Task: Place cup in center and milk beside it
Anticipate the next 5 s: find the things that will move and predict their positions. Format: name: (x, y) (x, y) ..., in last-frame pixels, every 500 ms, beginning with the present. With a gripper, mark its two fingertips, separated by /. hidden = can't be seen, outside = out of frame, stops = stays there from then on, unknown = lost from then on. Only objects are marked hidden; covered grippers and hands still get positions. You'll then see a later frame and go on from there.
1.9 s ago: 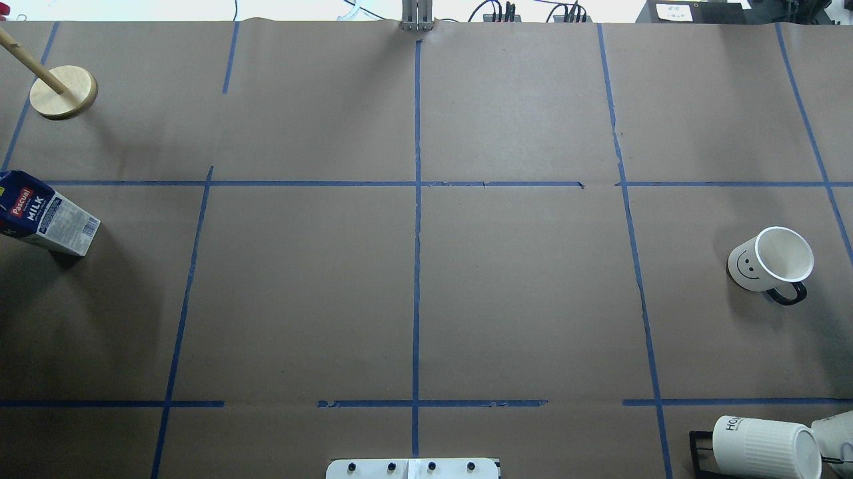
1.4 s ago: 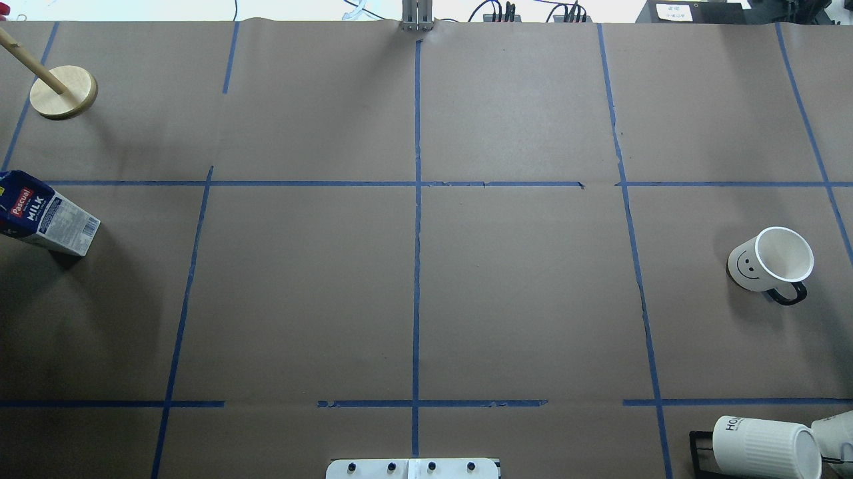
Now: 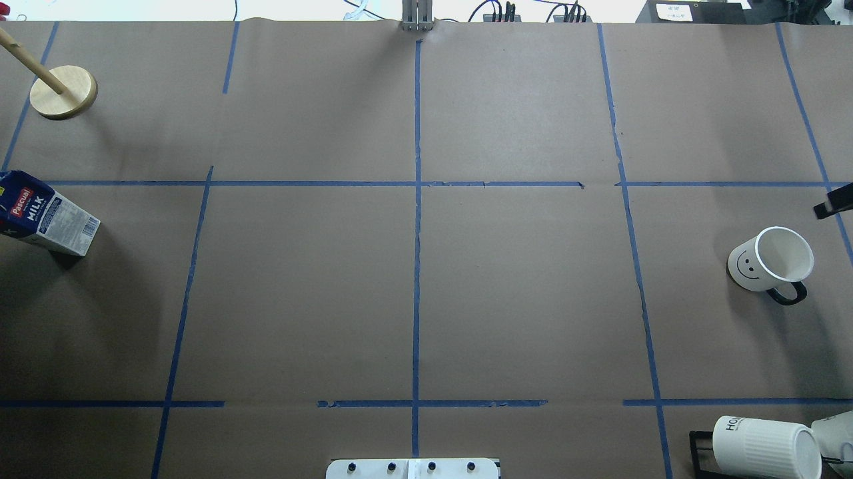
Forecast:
white smiley mug with black handle: (770, 262) (770, 262) (765, 261) (675, 236) (483, 236) (416, 213) (417, 205) (424, 205) stops
robot's right gripper: (819, 214)/outside (783, 247)/(826, 245) (791, 251)/(805, 251) (711, 228)/(714, 228) (501, 228)/(505, 229) (441, 208)/(445, 209) (441, 199)/(445, 200) (447, 198)/(451, 199) (466, 175)/(508, 187) (606, 155)/(657, 165) (697, 160)/(748, 165)

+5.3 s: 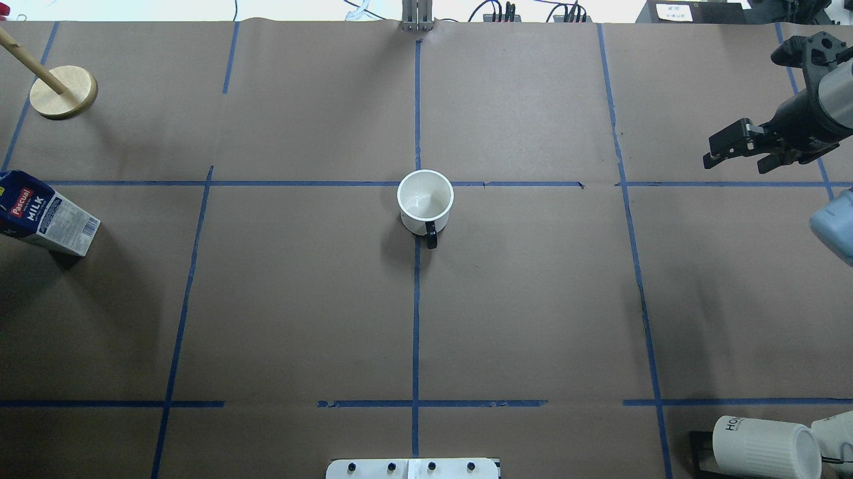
blue and white milk carton: (44, 216) (44, 216) (44, 216) (46, 212) (63, 190) (212, 192) (355, 204) (368, 200) (374, 197) stops
robot's left gripper: outside outside/(24, 193) outside/(36, 202) outside/(41, 205) (32, 174)/(55, 177) (211, 181)/(235, 178) (341, 188)/(365, 186) (357, 186)/(381, 184) (362, 184)/(385, 182) (354, 181)/(396, 178) (286, 164)/(343, 160)
robot's right gripper: (706, 164)/(757, 168) (710, 166)/(761, 170) (710, 166)/(761, 170) (710, 167)/(760, 171) (709, 166)/(760, 171) (710, 167)/(761, 172) (713, 170)/(764, 174) (713, 170)/(764, 175) (713, 170)/(764, 175) (713, 170)/(764, 175) (734, 166)/(786, 170)

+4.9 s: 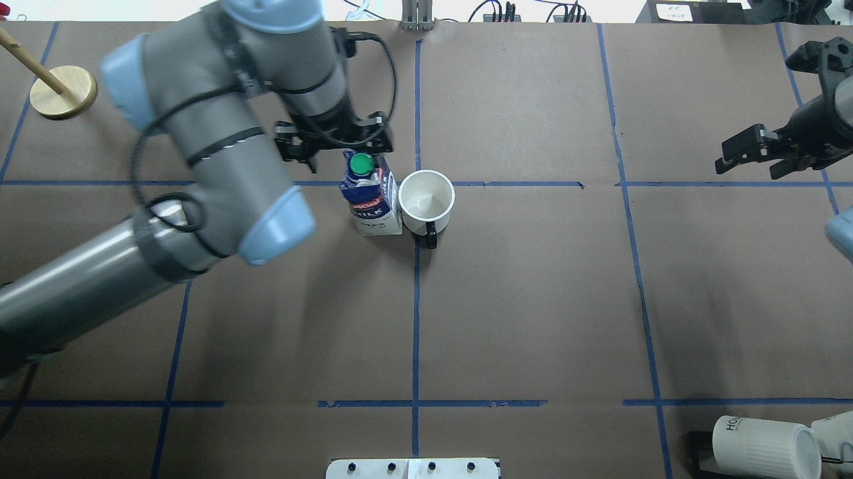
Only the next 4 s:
robot's left gripper: (320, 169)/(376, 164) (167, 142)/(224, 144) outside/(39, 129) outside outside outside outside stops
robot's right gripper: (720, 169)/(771, 173) (795, 160)/(848, 159) outside outside outside outside outside outside outside

